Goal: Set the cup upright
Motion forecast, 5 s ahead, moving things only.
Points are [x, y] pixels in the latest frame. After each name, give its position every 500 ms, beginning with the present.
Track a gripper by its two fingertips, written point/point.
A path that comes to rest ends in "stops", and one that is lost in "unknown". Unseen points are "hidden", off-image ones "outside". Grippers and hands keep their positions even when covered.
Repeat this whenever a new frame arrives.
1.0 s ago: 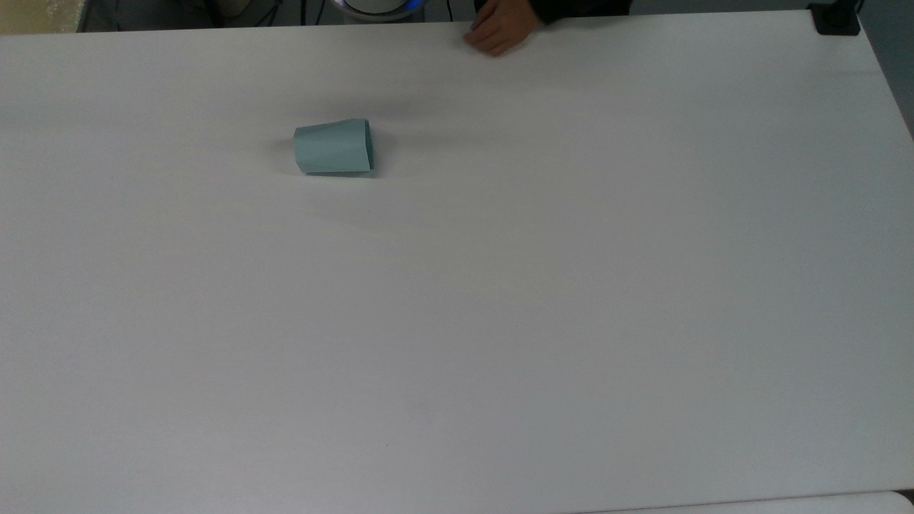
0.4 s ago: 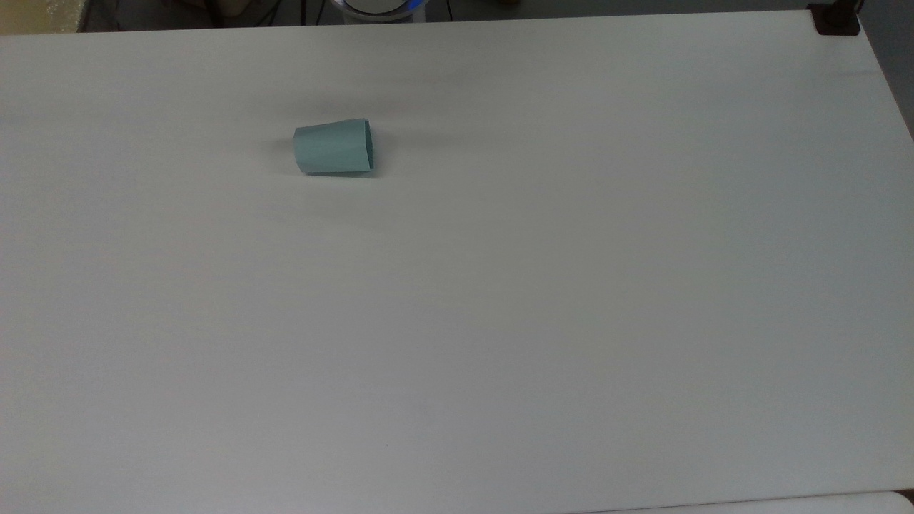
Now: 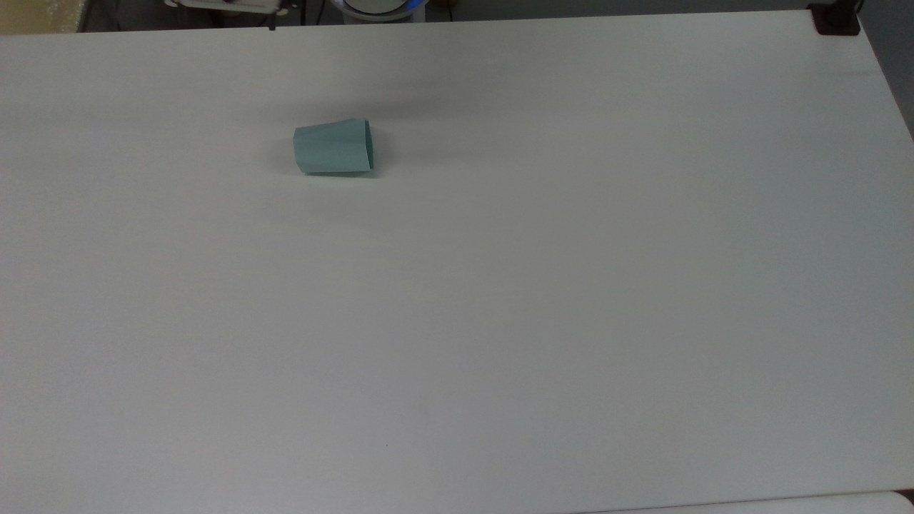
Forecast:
teal hexagonal cup: [334, 147] [334, 147] [334, 147] [334, 147] [334, 147] [334, 147] [334, 147] [334, 147] [334, 148] [333, 148] [368, 154]
black robot gripper: [183, 23]/[271, 29] [238, 14]/[323, 32] [333, 34]/[400, 61] [363, 88]/[415, 117] [357, 102]/[400, 137] [344, 108]/[383, 140] [325, 115]/[360, 145] [315, 121]/[347, 150] [312, 133]/[329, 147] [310, 136]/[323, 146] [341, 145]/[352, 154]

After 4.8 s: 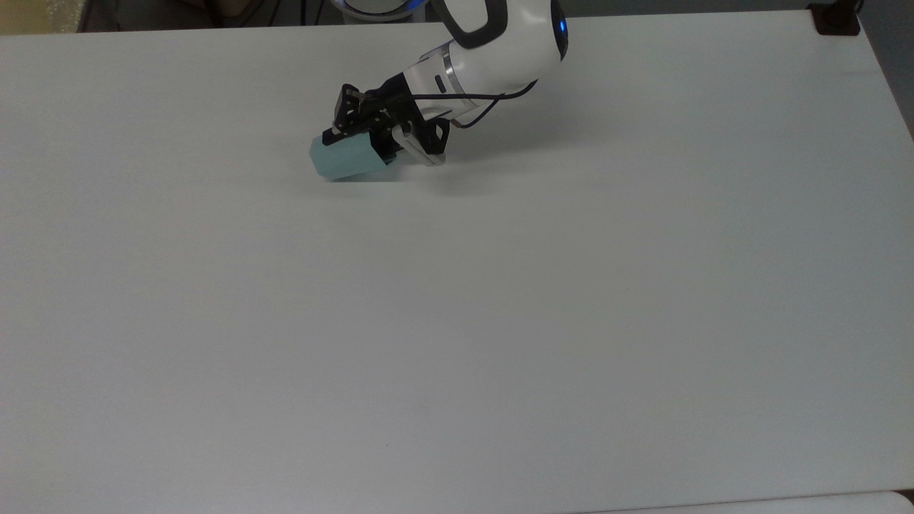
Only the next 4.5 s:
teal hexagonal cup: [350, 151] [392, 158] [427, 160] [433, 140] [409, 138] [377, 161] [366, 181] stops
black robot gripper: [324, 140]/[336, 150] [363, 153]/[375, 159] [395, 160]/[408, 164] [398, 145]/[412, 147] [379, 152]/[392, 149] [351, 175]/[365, 173] [336, 191]/[359, 190] [320, 186]/[368, 191] [296, 157]/[364, 165] [277, 123]/[354, 130]

